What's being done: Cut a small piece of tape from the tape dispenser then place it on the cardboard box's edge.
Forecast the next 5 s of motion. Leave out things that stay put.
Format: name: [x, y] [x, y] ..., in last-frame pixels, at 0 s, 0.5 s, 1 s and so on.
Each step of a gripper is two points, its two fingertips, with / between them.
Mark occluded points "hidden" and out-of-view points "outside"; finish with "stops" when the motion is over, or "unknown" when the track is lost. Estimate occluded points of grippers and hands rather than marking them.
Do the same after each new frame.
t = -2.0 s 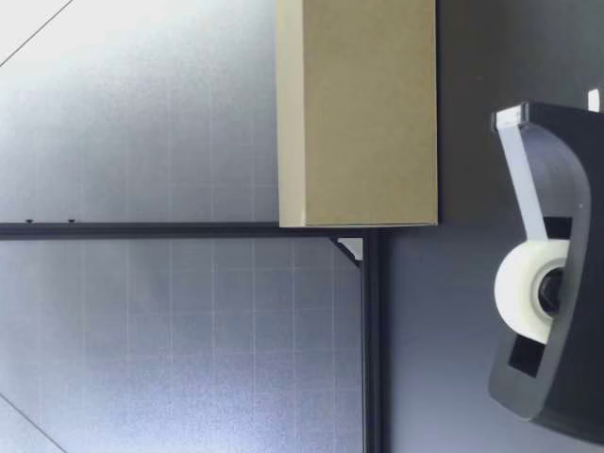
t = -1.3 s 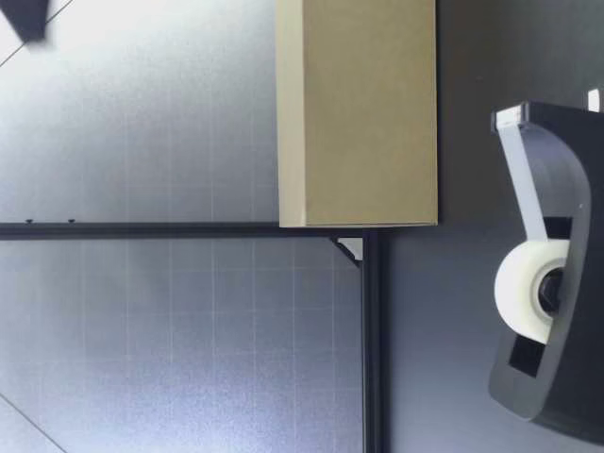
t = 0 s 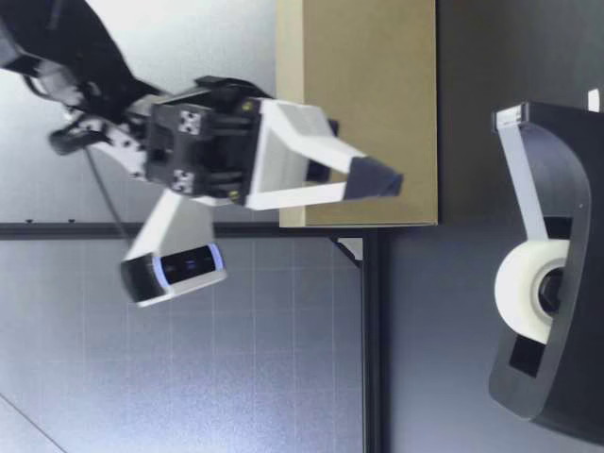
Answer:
small piece of translucent tape: [519, 166] [519, 166] [519, 166] [505, 167] [491, 168] [483, 137] [487, 76] [508, 53] [545, 43] [312, 161] [226, 241]
robot's left gripper: outside outside outside outside outside outside outside outside outside outside [203, 394]/[190, 411]
robot's right gripper: [372, 188]/[375, 187] [411, 197]/[445, 186] [469, 188]/[500, 178] [483, 177]/[506, 171] [492, 187]/[495, 186] [461, 170]/[464, 170] [458, 102]/[461, 101] [477, 85]/[480, 85] [513, 69]/[515, 69] [284, 180]/[286, 180] [203, 252]/[205, 252]

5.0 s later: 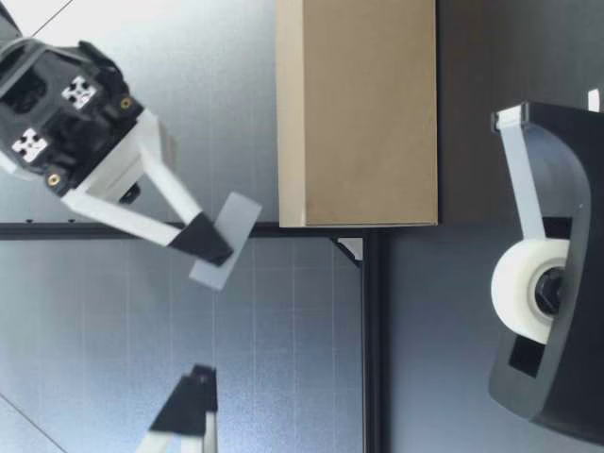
small piece of translucent tape: [226, 241] [214, 267] [216, 277] [220, 275] [221, 276] [213, 267] [246, 233] [277, 208] [296, 214] [301, 216] [304, 216]
robot's left gripper: [203, 394]/[190, 411] [204, 344]/[192, 352] [196, 338]/[189, 342] [205, 336]/[204, 336] [206, 337]/[206, 337] [187, 321]/[186, 321] [229, 260]/[227, 260] [273, 245]/[272, 245] [289, 251]/[288, 251] [306, 250]/[305, 249] [307, 249]/[306, 249]
robot's right gripper: [203, 252]/[205, 252] [187, 285]/[188, 285] [192, 288]/[193, 288] [193, 287]/[194, 286] [200, 292]/[214, 286] [200, 257]/[215, 247] [165, 158]/[170, 148] [193, 163]/[193, 163] [237, 193]/[237, 193] [287, 198]/[287, 198] [293, 211]/[293, 211]

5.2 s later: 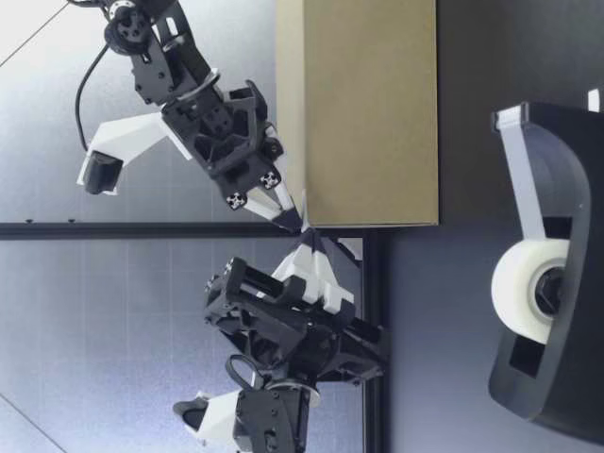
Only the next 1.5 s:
robot's left gripper: [308, 250]/[307, 249] [321, 264]/[282, 243] [251, 268]/[224, 247] [155, 334]/[136, 328]
robot's right gripper: [292, 215]/[292, 215] [291, 216]/[291, 216] [197, 233]/[197, 233] [144, 197]/[144, 197]

